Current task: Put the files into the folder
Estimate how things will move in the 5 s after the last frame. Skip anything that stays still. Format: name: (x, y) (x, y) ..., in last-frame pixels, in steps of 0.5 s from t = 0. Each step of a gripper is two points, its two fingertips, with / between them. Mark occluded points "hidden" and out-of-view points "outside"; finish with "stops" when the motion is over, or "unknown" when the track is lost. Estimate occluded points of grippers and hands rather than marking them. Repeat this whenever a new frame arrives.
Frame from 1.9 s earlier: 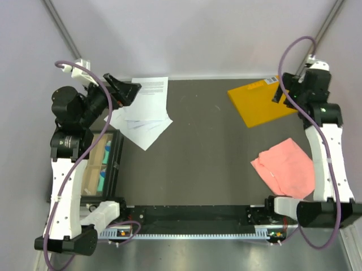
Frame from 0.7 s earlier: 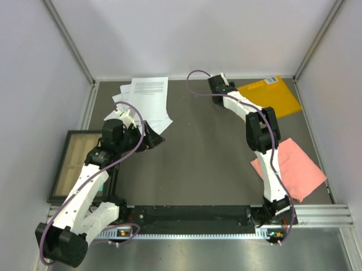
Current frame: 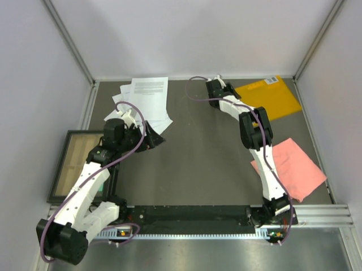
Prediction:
yellow folder: (264, 101) (267, 101) (260, 105) (246, 113) (234, 120) (231, 122) (228, 121) (211, 120) (195, 144) (195, 148) (197, 145)
robot's left gripper: (152, 143)/(164, 139) (152, 143)/(165, 139) (157, 142)/(170, 138) (204, 139)/(219, 143) (213, 131)/(227, 134) (209, 134)/(221, 137) (206, 131)/(206, 132) (188, 125)/(188, 125) (171, 134)/(171, 134) (172, 119)/(186, 127) (175, 102)/(194, 112)
robot's right gripper: (234, 101)/(240, 97) (241, 98)/(241, 98) (242, 92)/(242, 92) (231, 99)/(231, 99) (219, 104)/(219, 104) (217, 105)/(217, 105) (225, 100)/(225, 100) (212, 98)/(212, 98) (203, 123)/(203, 123) (217, 133)/(217, 133) (227, 147)/(227, 147)

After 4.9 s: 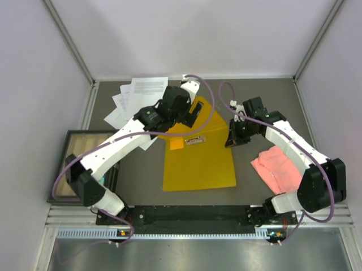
yellow folder: (197, 146) (199, 140) (200, 135) (187, 144) (190, 156) (194, 160) (195, 163) (197, 166) (197, 167) stops
robot's left gripper: (172, 105)/(191, 115) (184, 97)/(201, 106) (184, 93)/(199, 101) (165, 118)/(173, 117) (166, 129)/(171, 126) (164, 144)/(167, 141) (158, 158)/(169, 149) (147, 137)/(162, 132) (189, 147)/(196, 146) (165, 166)/(167, 165) (176, 150)/(184, 147)
robot's right gripper: (226, 146)/(226, 146) (230, 144)/(242, 146) (231, 140)/(248, 145) (231, 152)/(248, 159) (238, 151)/(242, 152) (238, 139)/(241, 139) (236, 136)/(254, 138) (228, 128)/(247, 129) (204, 153)/(213, 153) (210, 156)/(219, 156) (207, 146)/(219, 145)

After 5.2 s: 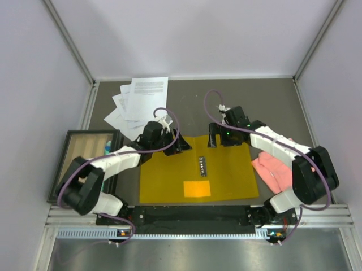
yellow folder: (198, 169) (198, 169) (198, 169) (197, 169) (197, 169) (197, 169) (197, 169) (194, 167) (190, 168) stops
robot's left gripper: (183, 150)/(191, 148) (171, 168)/(180, 164) (167, 165)/(177, 160) (186, 151)/(192, 149) (196, 157)/(201, 157) (196, 157)/(199, 157) (195, 159)/(197, 159) (196, 158)/(196, 158) (191, 159)/(191, 159) stops
robot's right gripper: (209, 146)/(226, 144) (212, 157)/(230, 155) (195, 149)/(211, 145) (198, 159)/(208, 159) (207, 168)/(211, 168) (205, 170)/(207, 170) (203, 171)/(206, 171) (199, 173)/(201, 173) (198, 174)/(200, 174) (194, 176)/(197, 177) (192, 176)/(193, 176)

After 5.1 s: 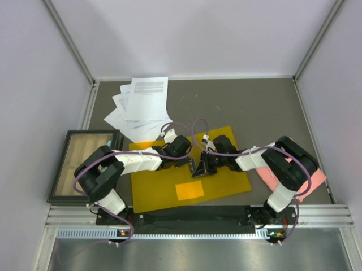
robot's left gripper: (188, 160)/(188, 160) (183, 155)/(193, 153) (185, 169)/(187, 169) (188, 167)/(190, 167) (189, 167)/(190, 167) (189, 167)/(189, 167) (189, 167)/(190, 167) (190, 167)/(190, 167) (188, 168)/(189, 168) (179, 167)/(184, 167) (173, 155)/(183, 155)
robot's right gripper: (192, 176)/(192, 176) (193, 176)/(193, 176) (193, 175)/(193, 175) (194, 175)/(194, 175) (194, 176)/(194, 176) (195, 174)/(195, 174) (196, 174)/(196, 174) (197, 172)/(197, 172) (197, 171)/(197, 171) (195, 161)/(198, 161) (189, 161)/(203, 160)

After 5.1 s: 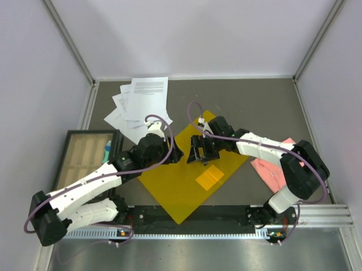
robot's left gripper: (171, 154)/(182, 153) (165, 158)/(177, 156) (169, 164)/(182, 162) (169, 165)/(182, 163) (170, 170)/(185, 169) (181, 172)/(196, 171) (188, 173)/(201, 171) (187, 174)/(201, 172) (164, 122)/(177, 114) (157, 106)/(164, 96) (154, 107)/(158, 99)
robot's right gripper: (188, 162)/(201, 161) (174, 149)/(186, 148) (165, 140)/(177, 137) (161, 141)/(172, 140) (165, 133)/(178, 131) (222, 111)/(237, 115) (232, 132)/(242, 136) (242, 136)/(248, 139) (232, 100)/(250, 104) (178, 95)/(192, 99) (167, 95)/(174, 99)

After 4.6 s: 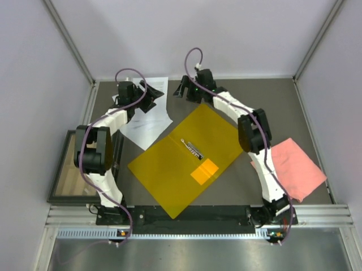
white sheet with printed paragraphs: (147, 99) (147, 99) (147, 99) (147, 99) (148, 97) (163, 99) (195, 142) (209, 142) (214, 138) (214, 137) (213, 135)
robot's left gripper: (155, 103)/(162, 93) (153, 108)/(158, 101) (153, 114)/(156, 107) (153, 114)/(156, 107) (150, 112)/(156, 103) (139, 101)/(148, 94) (170, 142)/(181, 138) (169, 159)/(180, 155) (166, 164)/(178, 160) stops
robot's right gripper: (174, 95)/(186, 99) (167, 96)/(173, 99) (162, 100)/(166, 103) (163, 102)/(164, 102) (163, 98)/(163, 98) (166, 87)/(166, 87) (213, 136)/(213, 136) (229, 128)/(229, 128) (232, 127)/(232, 127) (229, 124)/(229, 124) (231, 123)/(231, 123)

